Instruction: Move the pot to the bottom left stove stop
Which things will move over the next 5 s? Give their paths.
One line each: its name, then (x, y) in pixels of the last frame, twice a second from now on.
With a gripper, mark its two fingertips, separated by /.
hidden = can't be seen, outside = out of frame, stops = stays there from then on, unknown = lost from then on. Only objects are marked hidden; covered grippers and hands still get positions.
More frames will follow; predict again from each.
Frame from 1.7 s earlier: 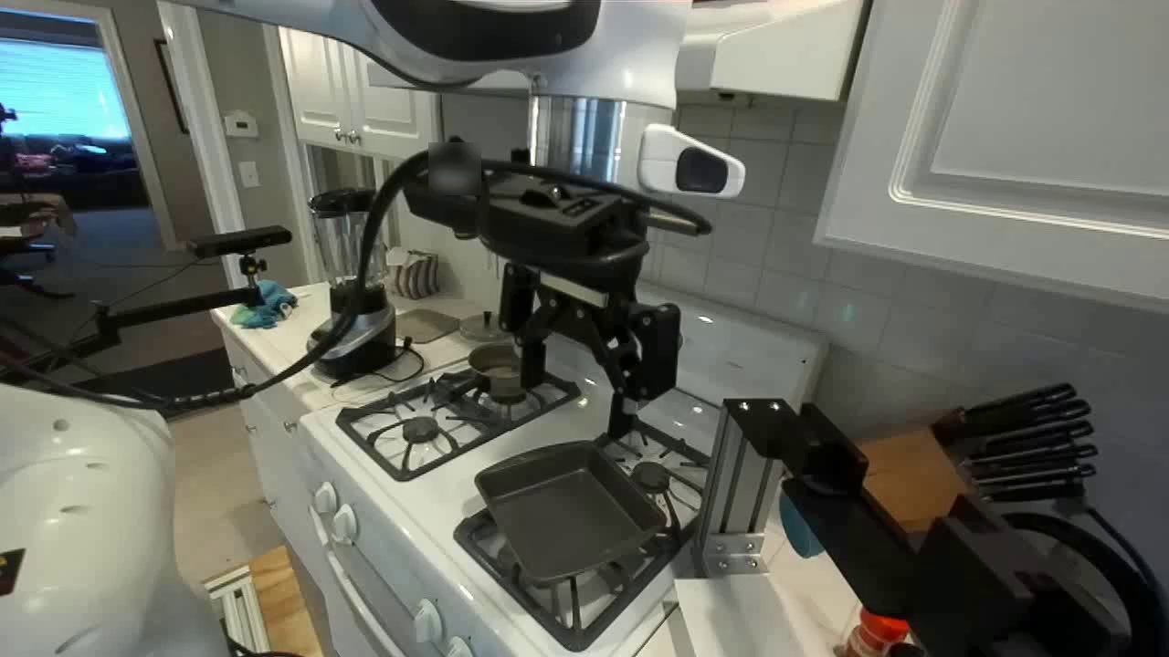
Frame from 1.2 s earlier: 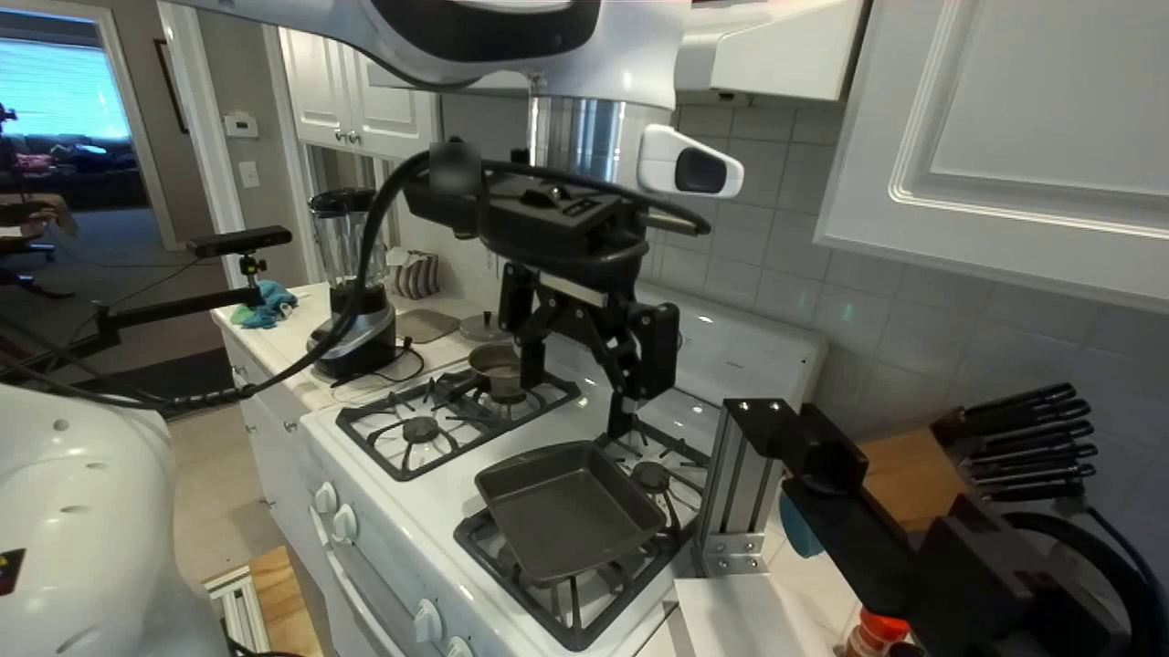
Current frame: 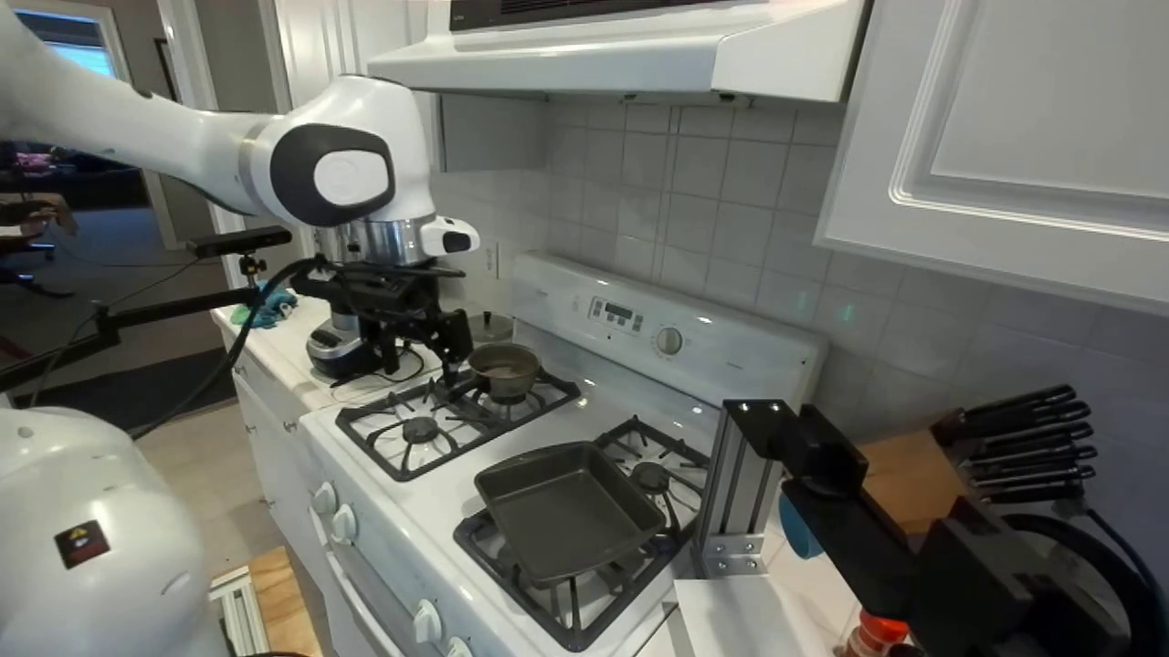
gripper: (452, 383)/(398, 371) (441, 358)/(396, 352) (449, 358)/(406, 350) (455, 361)/(413, 352) (467, 369)/(425, 361) (480, 377)/(440, 370) (485, 381)/(448, 372) (487, 387)/(465, 382) (482, 386)/(473, 383) (471, 379)/(463, 375) (453, 371)/(450, 366)

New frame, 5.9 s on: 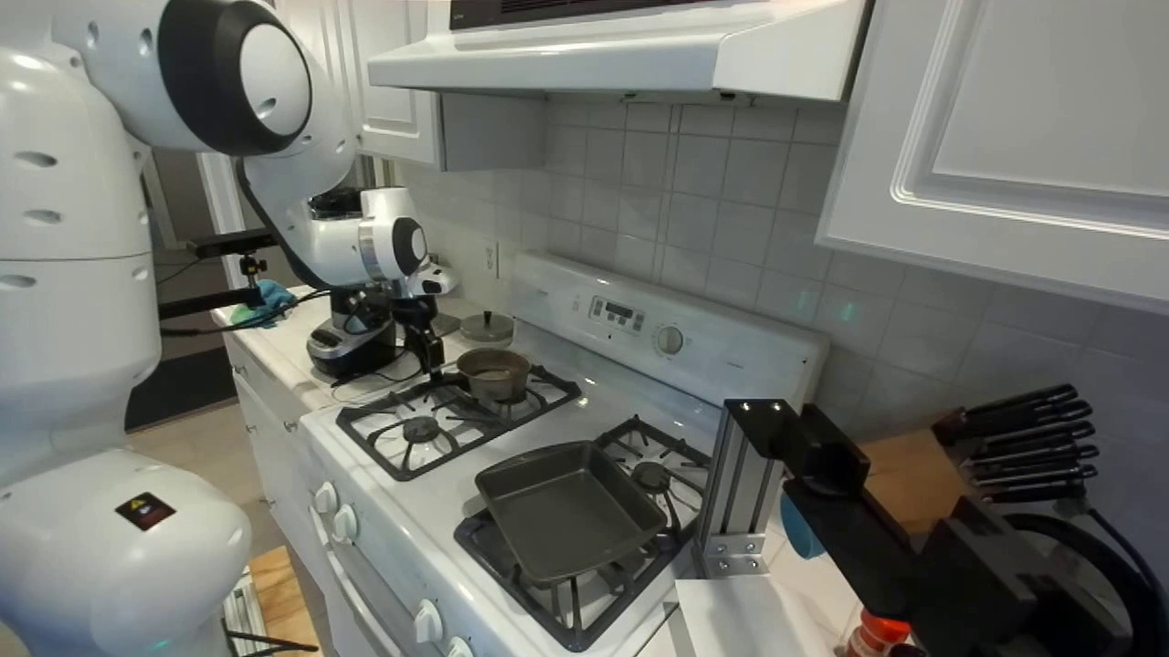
gripper: (438, 378)/(429, 370) (436, 347)/(414, 335) (441, 332)/(416, 321) (442, 353)/(419, 335) (440, 366)/(419, 347) (442, 374)/(420, 356) (449, 387)/(426, 370) (455, 387)/(435, 371) (452, 388)/(442, 378) (450, 385)/(445, 381) (444, 376)/(439, 372)

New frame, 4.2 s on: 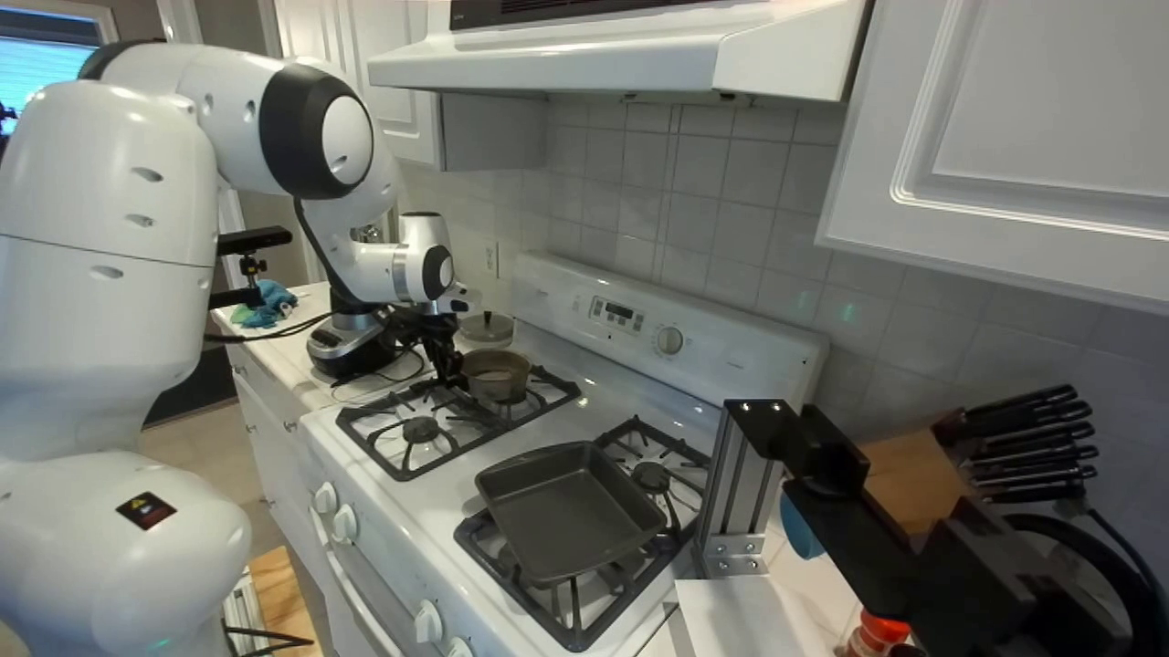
small dark saucepan with handle: (488, 374) (487, 374) (476, 367) (468, 365) (457, 371) (445, 380) (436, 389) (427, 396) (426, 396) (416, 396) (414, 400)
gripper: (451, 386)/(445, 380) (450, 385)/(445, 380) (437, 367)/(432, 363) (431, 363)/(426, 359) (419, 369)/(415, 364) (402, 382)/(397, 377) (384, 407)/(379, 401) (383, 410)/(378, 404) (382, 410)/(377, 405) (370, 411)/(366, 405) (369, 414)/(365, 408)

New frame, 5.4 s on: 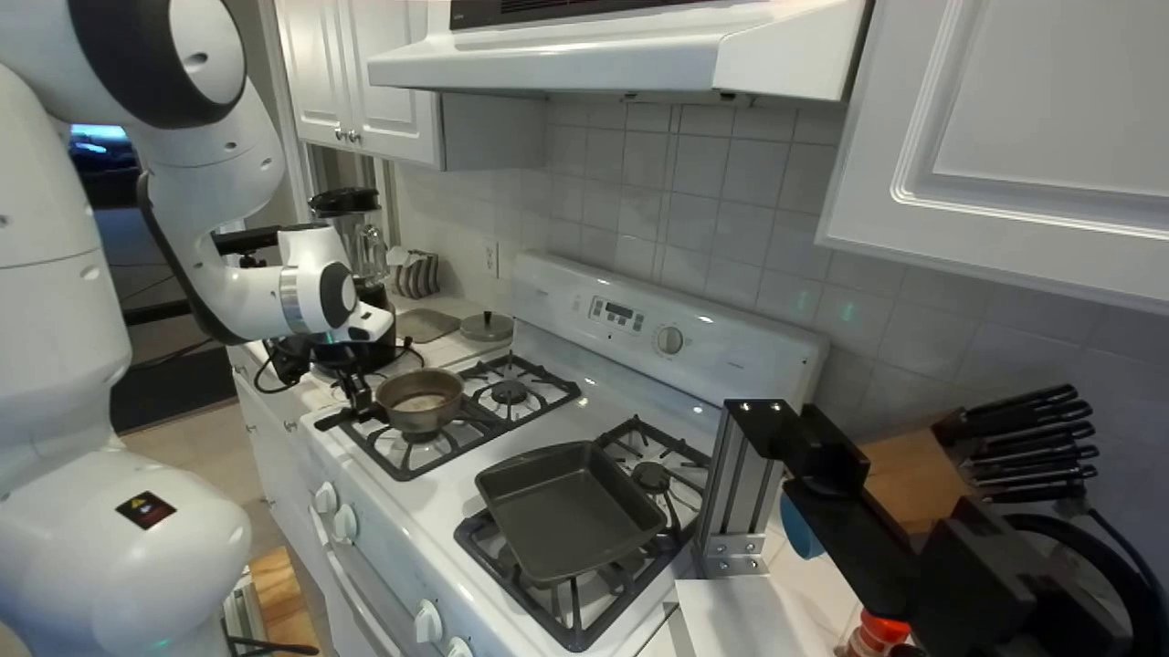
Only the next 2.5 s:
gripper: (365, 418)/(361, 412) (362, 418)/(358, 412) (362, 418)/(358, 412) (363, 413)/(350, 395) (345, 389)/(326, 369) (316, 366)/(285, 346)

